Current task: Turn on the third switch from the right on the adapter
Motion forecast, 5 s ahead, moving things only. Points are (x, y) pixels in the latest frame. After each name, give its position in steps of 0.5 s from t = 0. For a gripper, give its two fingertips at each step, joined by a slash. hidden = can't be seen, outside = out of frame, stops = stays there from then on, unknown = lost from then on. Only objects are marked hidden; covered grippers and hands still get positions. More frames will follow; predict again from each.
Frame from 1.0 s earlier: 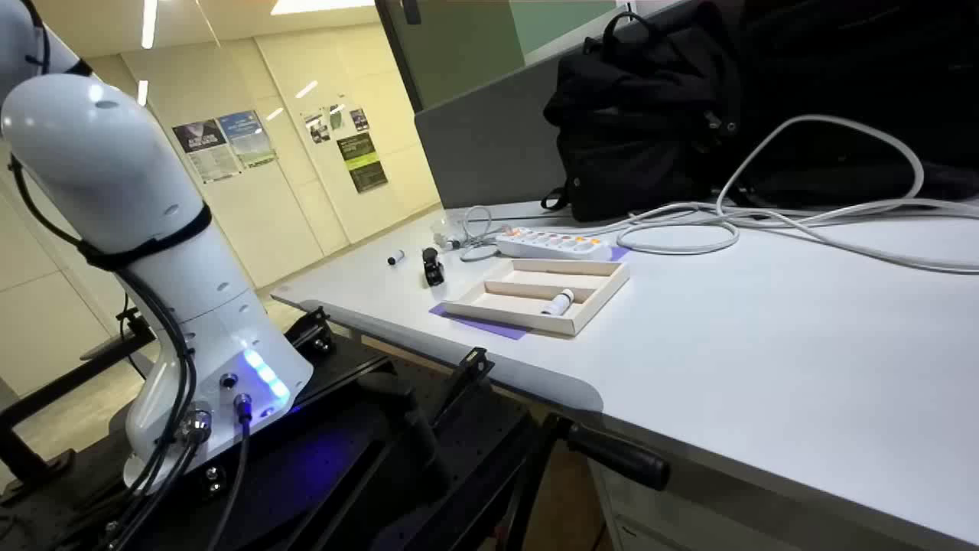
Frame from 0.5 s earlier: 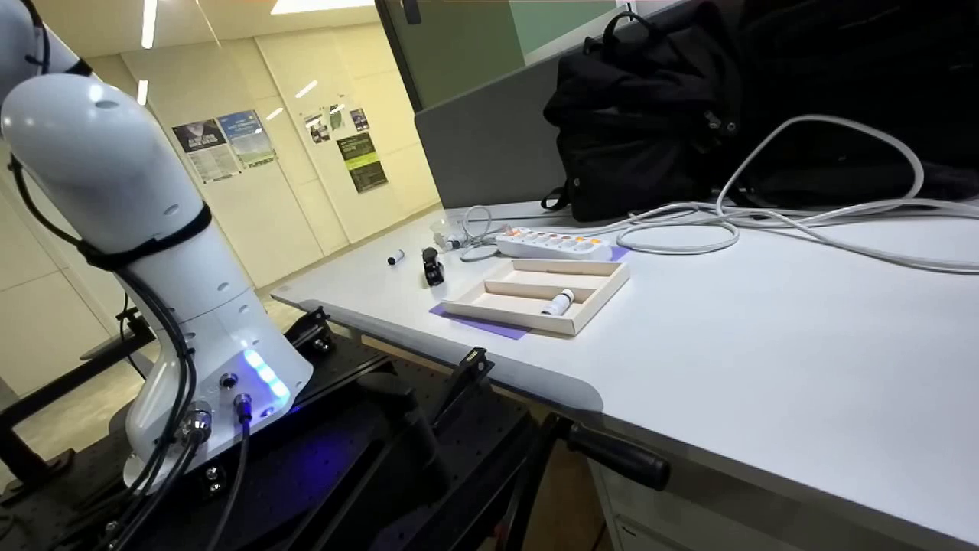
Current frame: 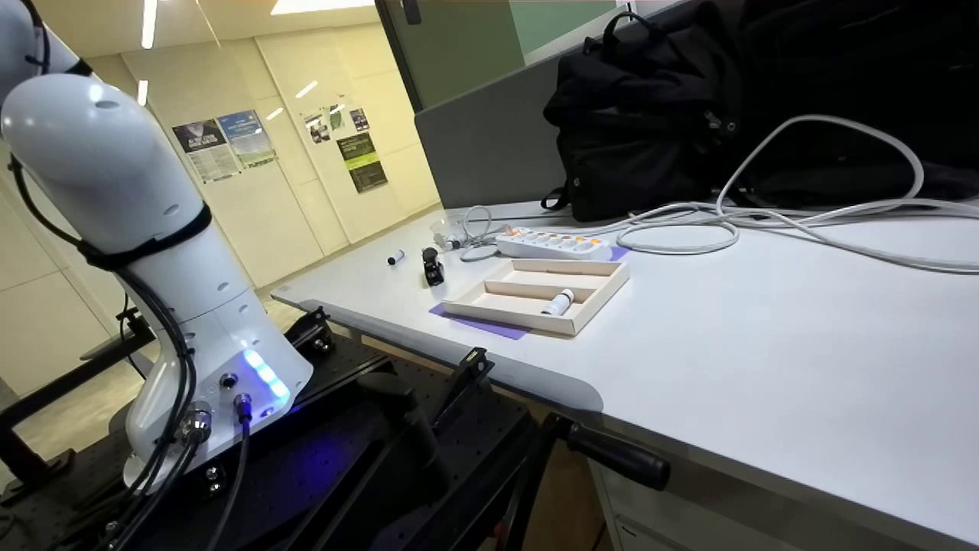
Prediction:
black robot gripper: (415, 23)/(450, 5) (435, 52)/(467, 36) (474, 111)/(494, 104) (515, 157)/(521, 155) (547, 168)/(552, 167) (545, 170)/(550, 169) (556, 200)/(560, 199) (565, 224)/(570, 222) (569, 236)/(575, 234) stops

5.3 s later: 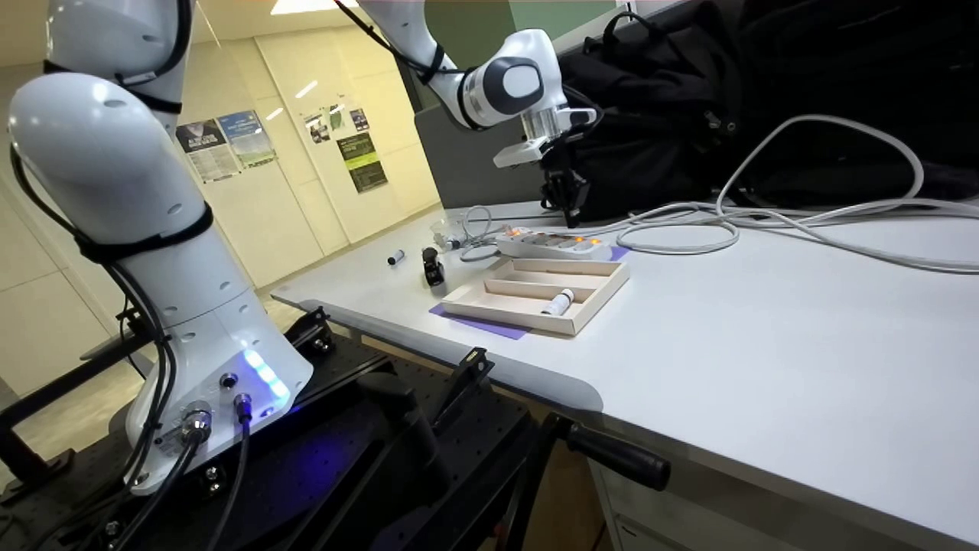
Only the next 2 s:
black robot gripper: (571, 228)/(575, 227) (565, 238)/(569, 237) (564, 239)/(569, 237) (563, 217)/(568, 215) (561, 191)/(568, 190)

